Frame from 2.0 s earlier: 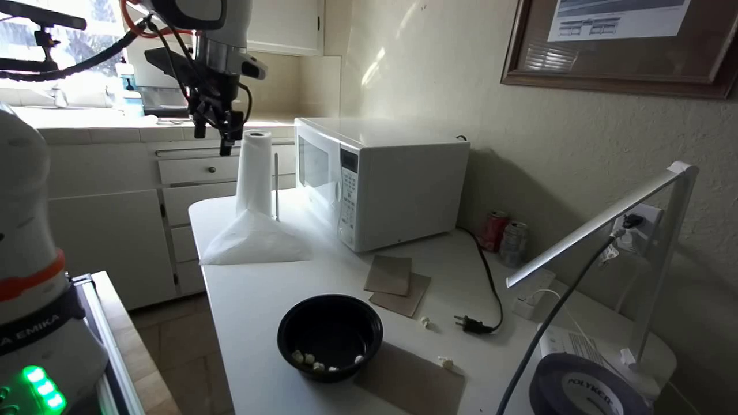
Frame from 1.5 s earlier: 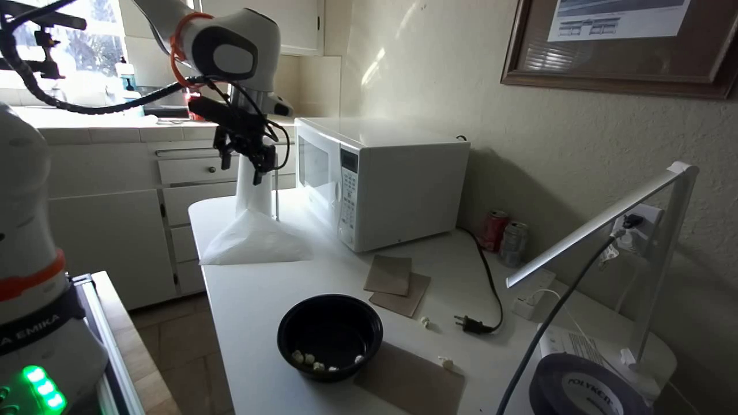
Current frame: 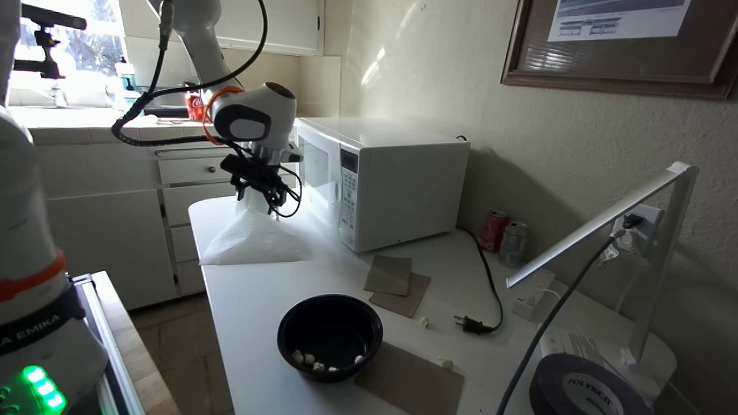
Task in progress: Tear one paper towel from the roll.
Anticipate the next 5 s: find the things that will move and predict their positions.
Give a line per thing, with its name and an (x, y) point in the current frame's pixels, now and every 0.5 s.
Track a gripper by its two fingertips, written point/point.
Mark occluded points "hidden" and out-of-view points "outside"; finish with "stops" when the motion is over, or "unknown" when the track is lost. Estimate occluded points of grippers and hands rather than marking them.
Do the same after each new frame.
white paper towel sheet: (254, 241) (254, 241) (255, 241) (261, 240) (264, 239) (267, 238) (268, 236) (269, 235) (271, 235) (273, 237) (272, 242)
gripper: (270, 212)/(242, 200) (267, 218)/(238, 207) (267, 226)/(238, 216) (266, 229)/(249, 224) (261, 227)/(260, 227) (267, 223)/(266, 223) (274, 213)/(274, 213) (278, 213)/(277, 213) (279, 209)/(279, 208) (284, 213)/(284, 212) (284, 223)/(284, 222)

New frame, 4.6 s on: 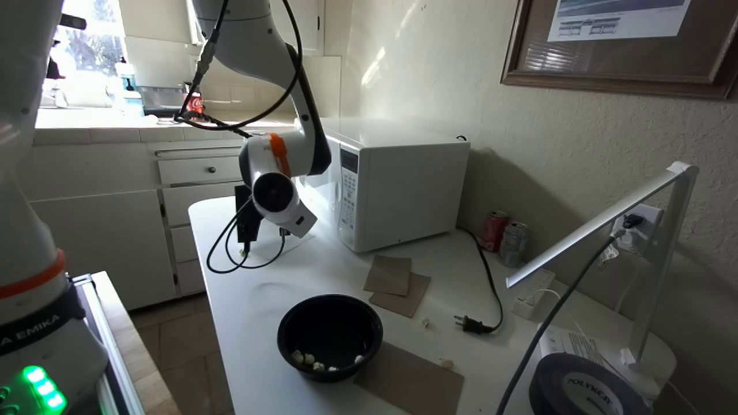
white paper towel sheet: (273, 237) (272, 242) (271, 247) (271, 253) (268, 264) (269, 267) (271, 265) (275, 256) (283, 252) (289, 244) (295, 246)
gripper: (285, 216)/(285, 216) (283, 224)/(283, 223) (285, 230)/(285, 230) (288, 231)/(288, 231) (282, 246)/(282, 246) (284, 261)/(284, 261) (289, 244)/(288, 243) (289, 230)/(288, 229) (296, 222)/(296, 221) (307, 214)/(306, 213) (306, 202)/(300, 197)

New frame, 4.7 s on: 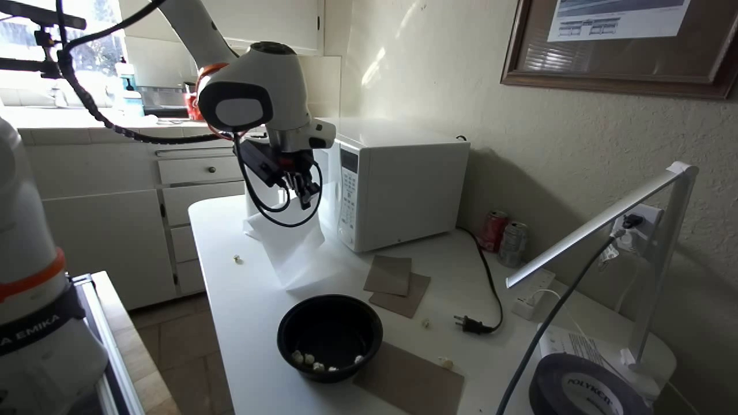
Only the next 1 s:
white paper towel sheet: (289, 240) (301, 253) (319, 272)
gripper: (306, 208)/(306, 207) (308, 200)/(296, 189) (311, 198)/(290, 180)

